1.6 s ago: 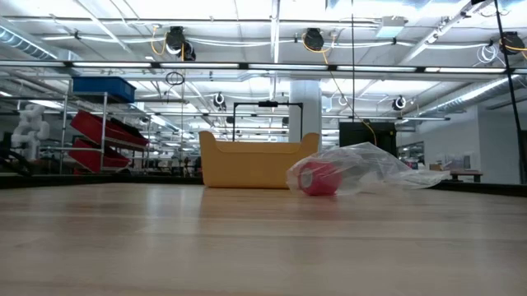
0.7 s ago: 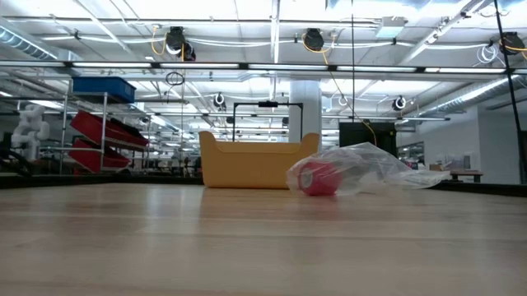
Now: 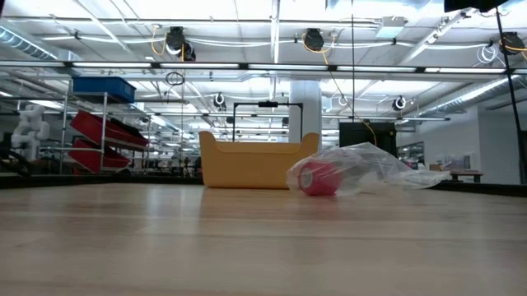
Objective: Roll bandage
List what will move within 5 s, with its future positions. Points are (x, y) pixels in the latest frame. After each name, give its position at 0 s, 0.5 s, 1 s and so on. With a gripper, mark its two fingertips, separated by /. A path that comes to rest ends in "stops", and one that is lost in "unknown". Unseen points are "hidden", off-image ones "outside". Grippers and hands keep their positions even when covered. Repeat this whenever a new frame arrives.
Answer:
dark green bandage roll: hidden hidden hidden hidden (323, 0) (317, 22) (310, 43) (308, 40) (308, 34) (307, 29) (306, 26)
left gripper: outside outside outside outside outside outside outside (277, 14)/(290, 10) (283, 12)/(298, 8) (289, 14)/(304, 9) (298, 12)/(311, 6)
right gripper: outside outside outside outside outside outside (317, 47)/(317, 38) (316, 43)/(316, 34) (314, 39)/(314, 30) (313, 33)/(313, 24) (313, 30)/(313, 21)

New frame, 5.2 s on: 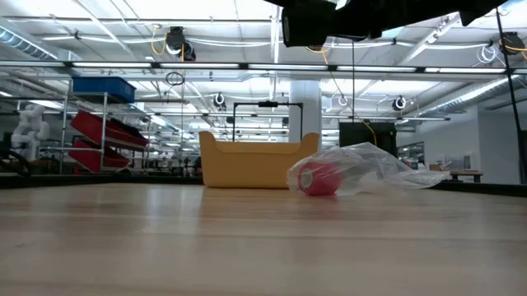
dark green bandage roll: (306, 25) (306, 25) (306, 25) (306, 25) (306, 21) (307, 12) (308, 7) (310, 1) stops
left gripper: (301, 11)/(313, 5) (299, 17)/(310, 11) (309, 13)/(319, 7) (318, 9)/(328, 3) outside outside outside outside outside outside outside
right gripper: (313, 30)/(313, 21) (313, 30)/(313, 21) (313, 29)/(313, 20) (313, 29)/(313, 20) (314, 25)/(314, 16) (314, 17)/(314, 8) (316, 12)/(316, 3) (318, 3)/(318, 0) (318, 1)/(318, 0) outside outside

